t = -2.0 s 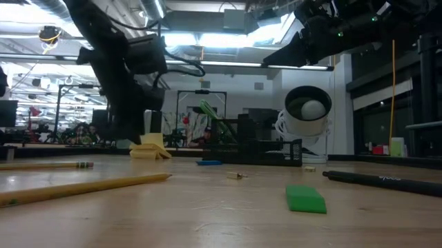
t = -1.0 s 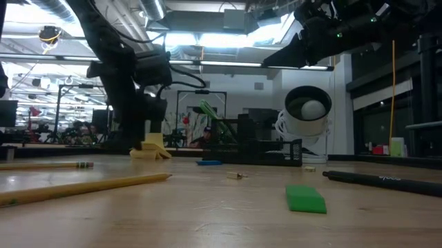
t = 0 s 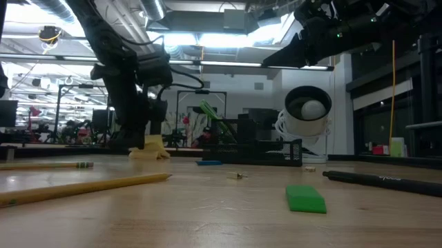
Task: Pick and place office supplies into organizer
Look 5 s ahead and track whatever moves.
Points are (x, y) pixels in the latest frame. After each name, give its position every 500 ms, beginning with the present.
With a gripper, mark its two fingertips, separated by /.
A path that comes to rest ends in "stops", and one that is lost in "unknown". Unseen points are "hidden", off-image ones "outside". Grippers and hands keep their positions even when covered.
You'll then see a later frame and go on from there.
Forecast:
yellow sticky note pad: (148, 148) (155, 127) (161, 81) (187, 64) (206, 68) (209, 68) (209, 68) (208, 68) (233, 69) (260, 88) (276, 111)
robot's left gripper: (142, 146)/(142, 147) (147, 118)/(147, 118) (153, 74)/(153, 75) (176, 59)/(176, 59) (194, 61)/(194, 61) (194, 58)/(194, 58) (194, 58)/(194, 58) (194, 58)/(194, 60) (186, 51)/(187, 56) (167, 50)/(167, 50) (176, 55)/(176, 55)
robot's right gripper: (263, 62)/(263, 62) (263, 62)/(263, 62) (263, 58)/(263, 58) (250, 33)/(250, 33) (223, 29)/(221, 26) (204, 46)/(203, 41) (206, 54)/(206, 49) (206, 52)/(206, 52) (234, 44)/(234, 43) (259, 78)/(258, 77) (274, 98)/(274, 97)

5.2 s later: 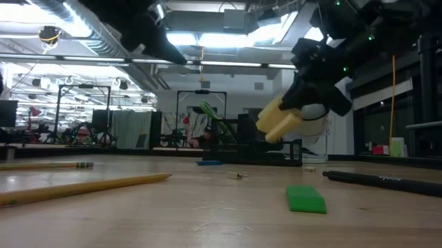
yellow sticky note pad: (280, 119) (277, 124) (274, 129) (271, 134) (271, 137) (272, 143) (275, 147) stops
robot's left gripper: (185, 63)/(185, 63) (189, 57)/(189, 57) (190, 56)/(190, 56) (191, 55)/(191, 55) (191, 55)/(191, 55) (191, 54)/(191, 54) (191, 54)/(191, 54) (192, 50)/(192, 50) (179, 54)/(179, 54) (119, 85)/(119, 85) (62, 100)/(62, 100)
robot's right gripper: (278, 108)/(278, 107) (280, 116)/(280, 115) (280, 115)/(280, 114) (273, 121)/(273, 121) (275, 127)/(272, 122) (279, 134)/(276, 129) (275, 100)/(272, 95) (264, 69)/(261, 68) (271, 53)/(269, 53) (270, 53)/(270, 53) (277, 56)/(276, 56)

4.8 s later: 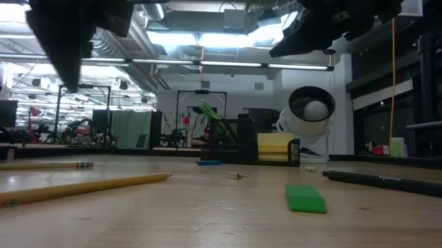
yellow pencil: (43, 166) (43, 166) (43, 166) (42, 166) (39, 166) (37, 167) (44, 167) (109, 107) (170, 59) (204, 53) (221, 59)
robot's left gripper: (73, 92)/(73, 92) (60, 111)/(60, 111) (49, 133)/(47, 137) (53, 153)/(50, 158) (52, 169)/(49, 173) (49, 172)/(48, 172) (71, 167)/(71, 168) (136, 90)/(136, 90) (188, 28)/(188, 28) (209, 20)/(209, 20) (223, 30)/(223, 30)
robot's right gripper: (271, 53)/(271, 53) (284, 52)/(282, 52) (286, 50)/(285, 51) (289, 47)/(288, 47) (289, 46)/(287, 46) (289, 46)/(287, 46) (291, 48)/(289, 49) (290, 49)/(288, 49) (289, 49)/(288, 50) (291, 51)/(290, 52) (288, 83)/(288, 84)

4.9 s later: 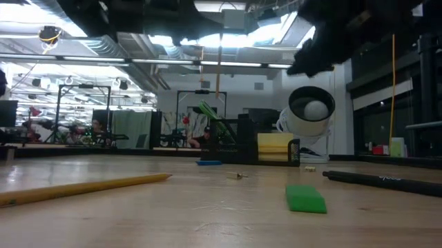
yellow pencil: (220, 55) (229, 77) (235, 93) (236, 101) (232, 107) (228, 112) (220, 123) stops
robot's left gripper: (222, 28)/(222, 28) (226, 44)/(226, 44) (234, 66)/(234, 66) (234, 73)/(235, 73) (234, 77)/(236, 76) (233, 78)/(237, 76) (230, 48)/(233, 46) (233, 27)/(235, 25) (218, 8)/(218, 8) (186, 9)/(186, 9) (172, 28)/(172, 28)
robot's right gripper: (287, 73)/(287, 73) (280, 86)/(280, 86) (273, 81)/(273, 81) (272, 78)/(272, 79) (271, 76)/(271, 77) (271, 76)/(271, 77) (271, 76)/(271, 77) (281, 84)/(281, 85) (317, 64)/(317, 64) (334, 54)/(333, 54) (336, 106)/(335, 107)

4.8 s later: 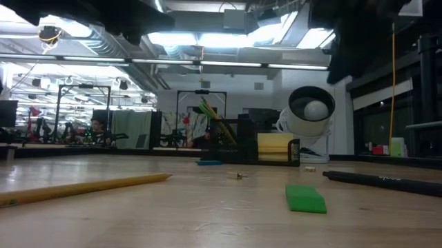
robot's left gripper: (174, 24)/(174, 23) (172, 28)/(172, 28) (172, 28)/(172, 28) (172, 30)/(172, 30) (171, 34)/(171, 34) stops
robot's right gripper: (331, 83)/(331, 83) (320, 124)/(318, 124) (311, 136)/(301, 134) (306, 159)/(295, 156) (306, 155)/(294, 153) (315, 156)/(295, 153) (312, 156)/(294, 154) (316, 167)/(298, 163) (323, 176)/(304, 171) (320, 176)/(301, 172) (318, 176)/(308, 173)

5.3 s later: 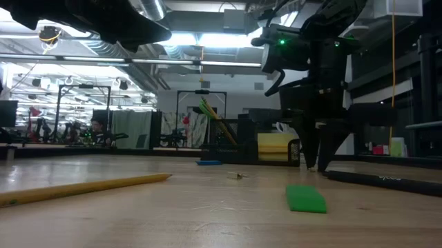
small gold binder clip: (315, 169) (291, 158) (244, 116) (228, 115) (223, 135) (222, 141) hidden hidden hidden hidden hidden
robot's right gripper: (317, 175)/(308, 173) (291, 159)/(286, 158) (243, 115)/(241, 114) (223, 107)/(224, 107) (220, 137)/(222, 136) (222, 138)/(224, 136) (225, 140)/(227, 138) (225, 139)/(227, 137) (223, 132)/(226, 130) (235, 107)/(235, 107) (265, 86)/(265, 86)

